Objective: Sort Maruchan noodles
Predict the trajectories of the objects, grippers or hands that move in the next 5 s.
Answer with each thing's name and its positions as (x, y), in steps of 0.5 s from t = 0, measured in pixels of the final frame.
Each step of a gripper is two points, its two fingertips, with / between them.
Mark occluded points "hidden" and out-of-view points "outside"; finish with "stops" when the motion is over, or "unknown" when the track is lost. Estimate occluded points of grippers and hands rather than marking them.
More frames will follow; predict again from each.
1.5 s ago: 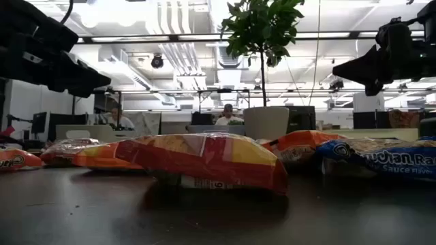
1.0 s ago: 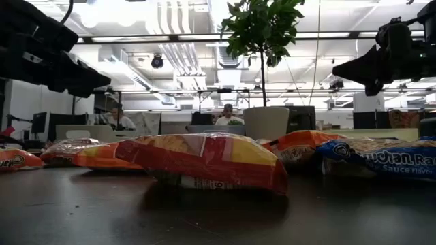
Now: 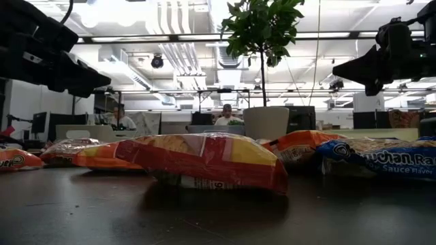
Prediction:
left gripper: (110, 80)/(109, 82) (110, 80)/(109, 82) (110, 80)/(109, 82) (110, 53)/(108, 56) (110, 10)/(108, 12) (115, 2)/(112, 2) (144, 0)/(140, 0) (159, 28)/(156, 30) (127, 69)/(125, 70) (96, 102)/(93, 102) (94, 129)/(91, 130)
right gripper: (332, 69)/(333, 73) (332, 69)/(333, 73) (332, 69)/(333, 73) (332, 69)/(333, 73) (329, 62)/(330, 66) (321, 45)/(322, 48) (307, 32)/(308, 36) (297, 25)/(299, 29) (298, 17)/(299, 21) (298, 18)/(299, 22) (298, 22)/(298, 25)

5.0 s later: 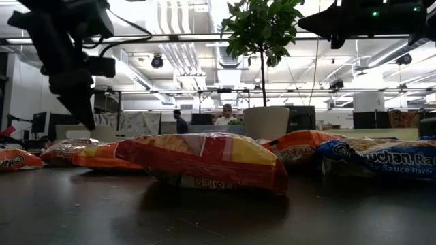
dark red ramen packet: (74, 152) (74, 152) (74, 152) (74, 151) (84, 132) (93, 113) (103, 94) (101, 109) (99, 119) (104, 125) (110, 126)
left gripper: (94, 129)/(91, 130) (94, 137)/(90, 136) (93, 144)/(89, 143) (93, 151)/(89, 149) (98, 128)/(94, 127) (104, 106)/(99, 105) (109, 83)/(105, 83) (107, 101)/(103, 101) (108, 114)/(105, 114) (115, 124)/(112, 123) (123, 128)/(120, 128)

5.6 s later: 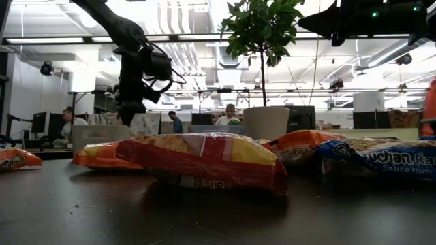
left gripper: (128, 129)/(125, 127) (128, 128)/(124, 127) (120, 134)/(117, 132) (127, 131)/(124, 130) (163, 84)/(161, 84) (181, 61)/(179, 63) (190, 72)/(187, 74) (196, 82)/(194, 84) (199, 78)/(197, 80) (205, 71)/(203, 74) (227, 89)/(224, 92)
right gripper: (298, 20)/(299, 24) (298, 20)/(299, 24) (298, 20)/(299, 24) (298, 25)/(299, 29) (298, 48)/(300, 52) (290, 59)/(291, 64) (280, 88)/(284, 92) (276, 124)/(281, 127) (271, 141)/(279, 143) (265, 127)/(272, 130) (274, 112)/(278, 115)

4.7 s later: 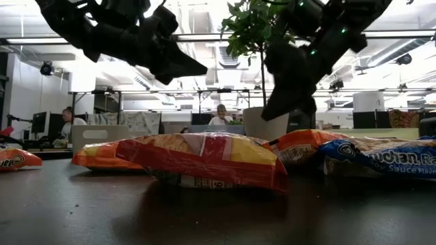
orange ramen packet: (252, 150) (252, 150) (252, 150) (253, 150) (254, 150) (255, 150) (258, 148) (259, 145) (259, 139) (260, 131) (261, 122)
orange and yellow ramen packet: (119, 156) (119, 156) (119, 156) (119, 156) (119, 156) (119, 156) (119, 156) (118, 156) (114, 156) (110, 155) (106, 155)
left gripper: (207, 69)/(205, 73) (240, 102)/(237, 105) (249, 129)/(245, 131) (243, 146)/(239, 147) (242, 147)/(238, 148) (245, 149)/(241, 149) (241, 151)/(238, 152) (236, 152)/(233, 153) (232, 147)/(229, 148) (227, 138)/(224, 139) (223, 129)/(220, 130)
right gripper: (262, 116)/(266, 120) (282, 109)/(286, 112) (286, 114)/(291, 119) (279, 125)/(287, 134) (270, 128)/(287, 136) (266, 125)/(285, 133) (262, 131)/(282, 137) (253, 135)/(276, 141) (249, 129)/(271, 134) (250, 119)/(266, 122) (251, 108)/(262, 110)

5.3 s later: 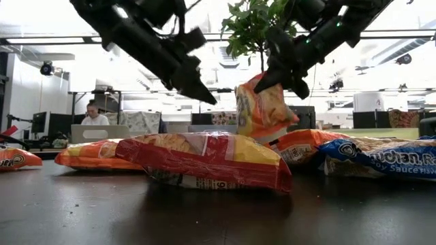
orange ramen packet: (264, 106) (292, 87) (346, 88) (369, 96) (376, 111) (377, 120) (375, 115) (374, 105) (381, 113) (381, 128) (385, 133)
left gripper: (217, 102)/(214, 104) (196, 67)/(193, 69) (191, 65)/(189, 67) (186, 73)/(183, 76) (182, 79)/(180, 82) stops
right gripper: (255, 92)/(264, 93) (283, 74)/(291, 75) (338, 75)/(344, 76) (362, 81)/(367, 81) (372, 95)/(377, 95) (374, 105)/(380, 105) (372, 101)/(378, 100) (369, 92)/(374, 91) (375, 101)/(380, 99) (376, 115)/(381, 114) (379, 124)/(386, 122)

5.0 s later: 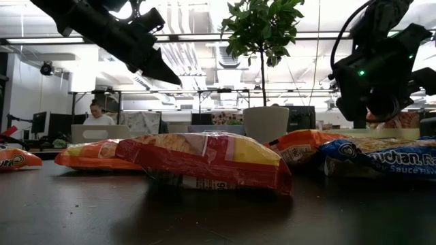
orange ramen packet: (385, 133) (390, 127) (393, 129) (392, 126) stops
left gripper: (181, 82)/(179, 85) (181, 82)/(179, 85) (181, 82)/(179, 85) (181, 82)/(179, 85) (179, 85)/(177, 88) (169, 94)/(166, 97) (155, 95)/(152, 98) (142, 112)/(137, 113) (131, 130)/(119, 126) (126, 139)/(114, 136) (121, 148)/(109, 147)
right gripper: (379, 124)/(386, 122) (380, 120)/(396, 117) (380, 125)/(399, 121) (378, 114)/(394, 109) (371, 103)/(384, 99) (344, 90)/(354, 90) (314, 65)/(320, 68) (312, 70)/(317, 73) (313, 79)/(317, 82) (309, 78)/(313, 82) (305, 78)/(309, 82)

